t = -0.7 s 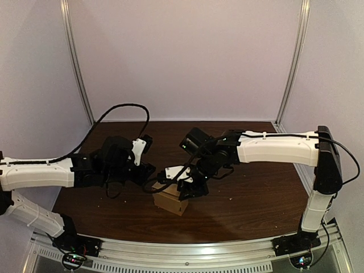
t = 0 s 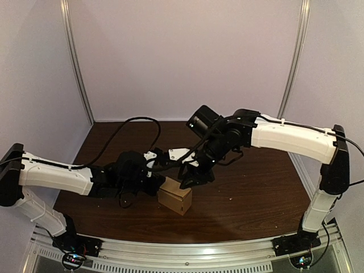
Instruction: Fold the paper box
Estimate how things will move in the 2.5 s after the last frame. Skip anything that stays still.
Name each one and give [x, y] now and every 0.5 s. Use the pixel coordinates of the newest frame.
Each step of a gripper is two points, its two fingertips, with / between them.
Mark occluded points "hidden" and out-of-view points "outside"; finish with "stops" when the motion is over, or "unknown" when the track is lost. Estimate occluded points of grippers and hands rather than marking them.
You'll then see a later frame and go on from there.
left gripper: [165, 179]/[155, 195] [165, 179]/[155, 195] [165, 179]/[155, 195] [152, 175]/[142, 191] [156, 183]/[144, 199] [152, 179]/[141, 195]
right gripper: [180, 188]/[183, 189] [180, 198]/[183, 199] [180, 193]/[183, 194] [177, 200]/[180, 201] [177, 200]/[180, 201] [178, 194]/[181, 195]

